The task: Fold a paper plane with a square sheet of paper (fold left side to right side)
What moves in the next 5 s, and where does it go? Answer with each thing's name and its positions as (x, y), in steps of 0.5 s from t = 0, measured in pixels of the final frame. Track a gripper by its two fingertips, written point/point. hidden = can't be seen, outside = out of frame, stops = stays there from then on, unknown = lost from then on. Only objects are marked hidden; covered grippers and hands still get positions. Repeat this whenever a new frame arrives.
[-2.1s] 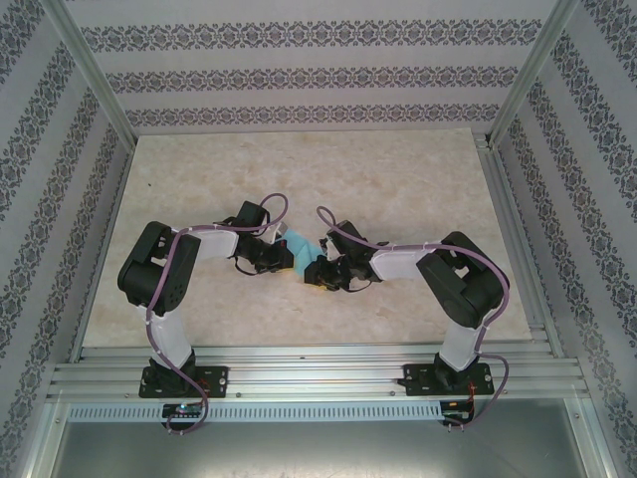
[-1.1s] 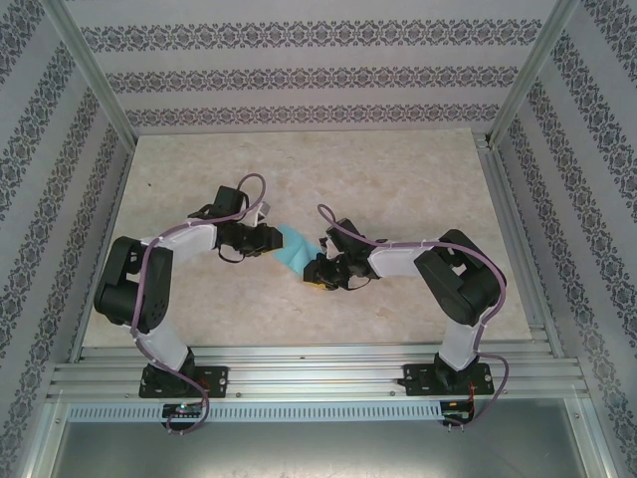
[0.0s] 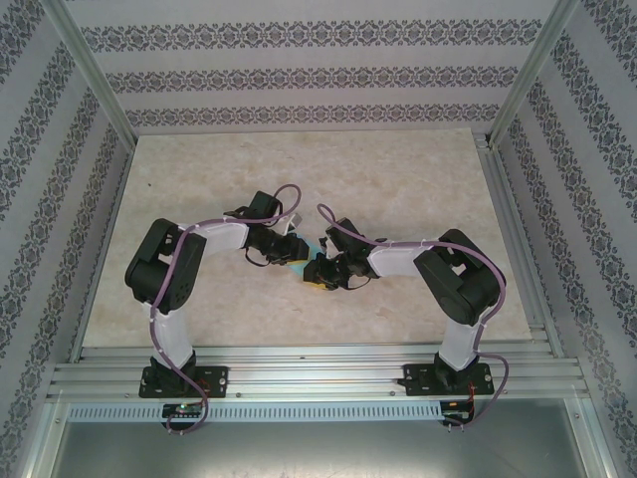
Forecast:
robot's left gripper: (304, 261)/(310, 260) (302, 264)/(308, 262) (304, 260)/(310, 258) (303, 261)/(309, 259) (302, 262)/(308, 260) (302, 262)/(308, 261) (301, 262)/(308, 261) (301, 262)/(308, 261) (301, 262)/(308, 261) (302, 263)/(308, 262) (299, 248)/(306, 246)
robot's right gripper: (304, 283)/(311, 286) (304, 283)/(311, 286) (304, 283)/(311, 286) (304, 283)/(311, 286) (305, 281)/(312, 284) (311, 273)/(311, 273) (310, 276)/(310, 276) (316, 283)/(316, 283) (305, 279)/(305, 279) (312, 284)/(312, 284) (311, 285)/(311, 285)

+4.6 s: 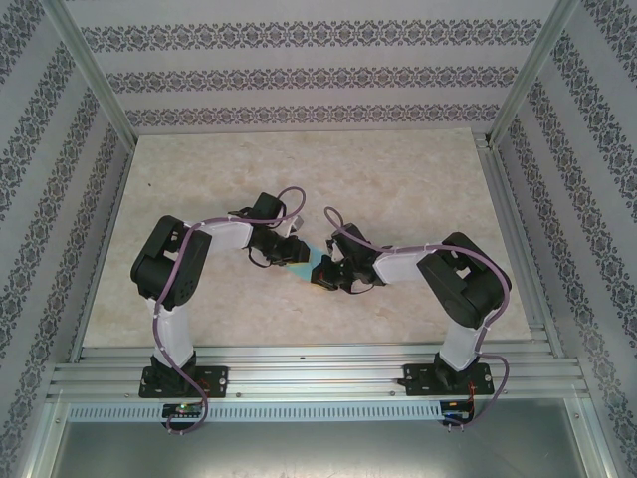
robot's left gripper: (302, 263)/(308, 261) (300, 242)/(307, 241) (312, 259)/(316, 258) (308, 267)/(314, 266) (308, 266)/(312, 265) (312, 258)/(315, 258) (307, 236)/(309, 236) (293, 215)/(297, 214) (311, 262)/(313, 261) (308, 267)/(310, 266) (308, 268)/(309, 267)
robot's right gripper: (312, 285)/(312, 285) (311, 285)/(311, 285) (311, 285)/(311, 285) (312, 285)/(312, 285) (312, 285)/(312, 285) (312, 282)/(312, 282) (312, 282)/(312, 282) (312, 282)/(312, 282) (312, 282)/(312, 282) (313, 282)/(313, 282) (319, 254)/(319, 254)

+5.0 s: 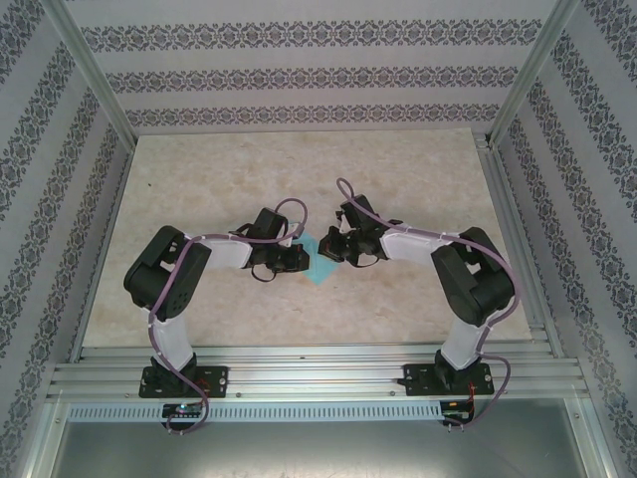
robot's left gripper: (308, 268)/(309, 267) (313, 266)/(314, 266) (314, 266)/(315, 266) (314, 262)/(315, 262) (314, 262)/(315, 262) (314, 261)/(315, 261) (315, 260)/(316, 261) (313, 259)/(316, 259) (321, 233)/(324, 232) (322, 240)/(324, 239) (322, 240)/(324, 240)
robot's right gripper: (319, 254)/(319, 254) (314, 254)/(314, 254) (316, 253)/(316, 253) (315, 247)/(315, 247) (319, 234)/(319, 234) (327, 223)/(327, 223) (324, 263)/(324, 263) (324, 268)/(324, 268) (324, 269)/(324, 269) (325, 268)/(325, 268) (325, 255)/(325, 255)

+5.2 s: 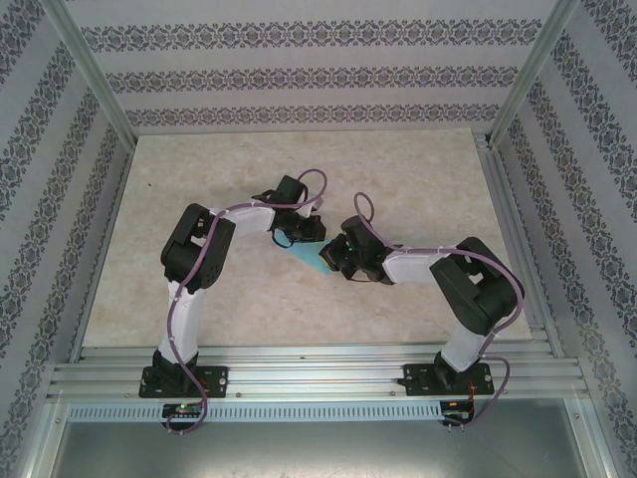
robot's left gripper: (322, 240)/(324, 240) (322, 240)/(324, 240) (322, 240)/(324, 240) (322, 240)/(324, 240) (322, 240)/(324, 240) (323, 233)/(328, 233) (276, 209)/(288, 206) (292, 252)/(302, 247) (305, 253)/(312, 249) (309, 246)/(310, 246) (308, 248)/(308, 248)
robot's right gripper: (321, 257)/(321, 257) (317, 253)/(317, 253) (318, 261)/(318, 261) (322, 269)/(322, 269) (329, 275)/(329, 275) (344, 272)/(346, 275) (339, 235)/(353, 239) (329, 244)/(343, 248) (331, 239)/(344, 243) (324, 243)/(335, 248) (314, 242)/(323, 248)

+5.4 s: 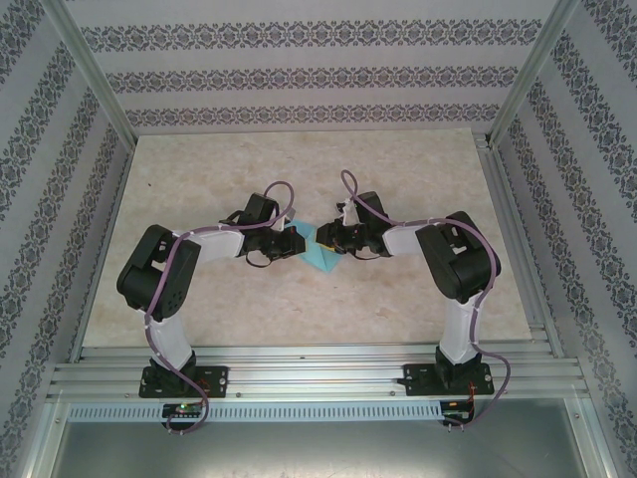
light blue paper: (310, 246) (314, 209) (320, 166) (315, 170) (311, 174) (309, 187) (312, 214) (312, 245) (313, 258) stops
robot's left gripper: (305, 251)/(307, 250) (270, 224)/(287, 217) (275, 208)/(284, 196) (306, 199)/(308, 191) (310, 197)/(310, 195) (309, 204)/(310, 204) (290, 248)/(290, 248) (304, 266)/(312, 274) (298, 236)/(321, 242) (250, 251)/(269, 242) (253, 248)/(271, 239)
robot's right gripper: (313, 241)/(317, 244) (319, 223)/(319, 223) (334, 171)/(334, 171) (320, 177)/(320, 177) (321, 180)/(321, 180) (346, 180)/(350, 184) (441, 218)/(456, 225) (449, 234)/(464, 242) (392, 248)/(403, 256) (340, 255)/(351, 264) (332, 248)/(342, 257)

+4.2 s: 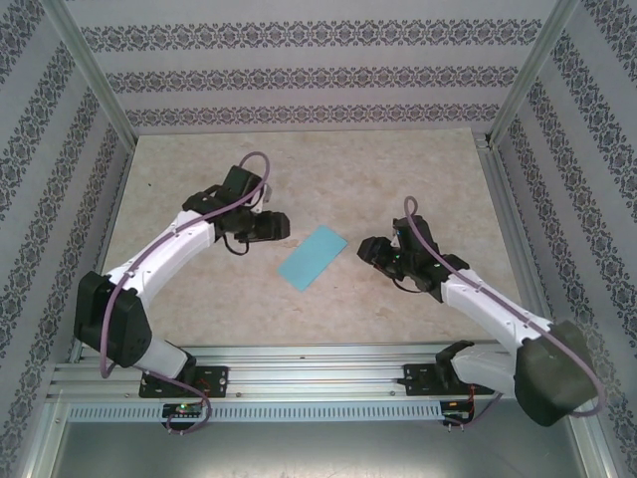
light blue paper: (313, 258) (312, 258) (312, 258) (308, 258) (293, 257) (292, 259) (304, 258) (320, 234) (318, 233) (320, 215) (318, 218)
robot's left gripper: (265, 236)/(287, 233) (253, 247)/(271, 239) (253, 248)/(271, 239) (254, 247)/(272, 239) (248, 251)/(265, 241) (246, 252)/(263, 242) (238, 253)/(256, 237) (251, 239)/(259, 219) (271, 241)/(279, 221) (290, 217)/(295, 203) (302, 204)/(305, 195)
robot's right gripper: (361, 251)/(372, 259) (335, 249)/(345, 258) (331, 248)/(341, 257) (325, 243)/(334, 251) (301, 230)/(309, 235) (299, 234)/(305, 237) (310, 232)/(310, 232) (323, 210)/(323, 210) (322, 209)/(322, 209) (328, 189)/(328, 189) (326, 188)/(326, 188)

